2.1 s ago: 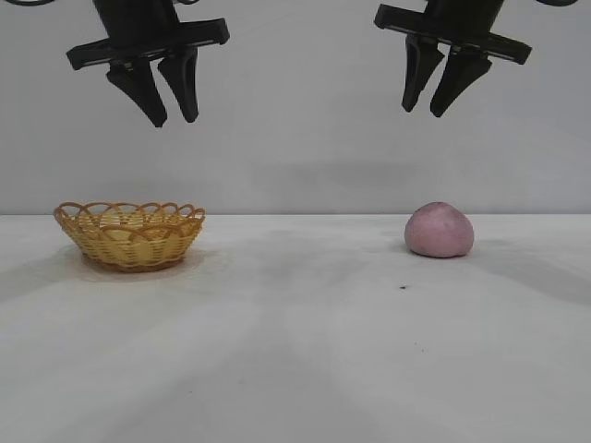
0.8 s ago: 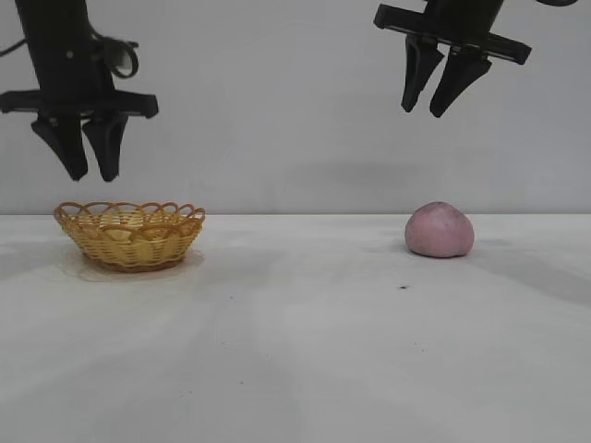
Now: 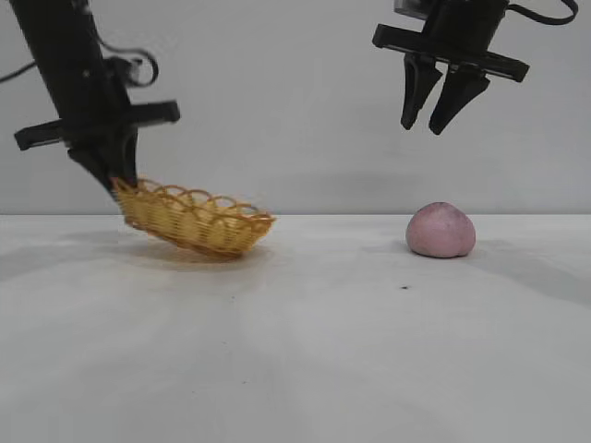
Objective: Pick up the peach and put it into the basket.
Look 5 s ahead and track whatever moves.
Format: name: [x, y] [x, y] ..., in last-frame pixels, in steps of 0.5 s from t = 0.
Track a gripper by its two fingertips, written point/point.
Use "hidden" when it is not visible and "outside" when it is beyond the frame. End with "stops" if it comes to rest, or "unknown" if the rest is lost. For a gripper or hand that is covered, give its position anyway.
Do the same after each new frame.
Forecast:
yellow wicker basket: [192, 220] [225, 241] [258, 263] [266, 268] stops
pink peach: [439, 231] [439, 231] [439, 231] [439, 231] [439, 231] [439, 231] [439, 231] [439, 231] [434, 227] [404, 201] [374, 176]
left gripper: [123, 204]/[132, 200] [130, 233]/[162, 215] [137, 262]/[191, 230] [82, 235]/[150, 205] [34, 206]/[97, 185] outside outside outside outside outside outside
right gripper: [406, 128]/[436, 134] [408, 130]/[438, 135] [409, 131]/[439, 136] [421, 159]/[451, 163] [429, 185]/[459, 188] [429, 186]/[459, 189] [428, 186]/[458, 189] [429, 187]/[459, 189] [425, 184]/[455, 187] [399, 166]/[423, 166] [374, 147]/[391, 146]

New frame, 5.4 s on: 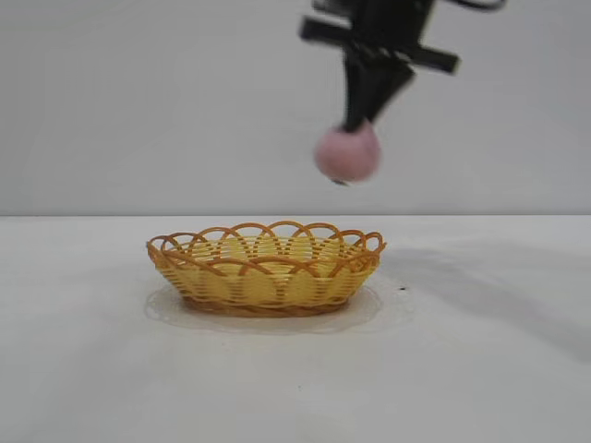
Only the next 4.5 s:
pink peach: [347, 153] [297, 211] [269, 249] [272, 252] stops
right gripper: [351, 130]/[363, 127] [291, 189]/[306, 184] [244, 224]/[280, 222] [321, 181]/[374, 184] [460, 127]/[508, 132] [548, 157]/[589, 162] outside outside outside outside

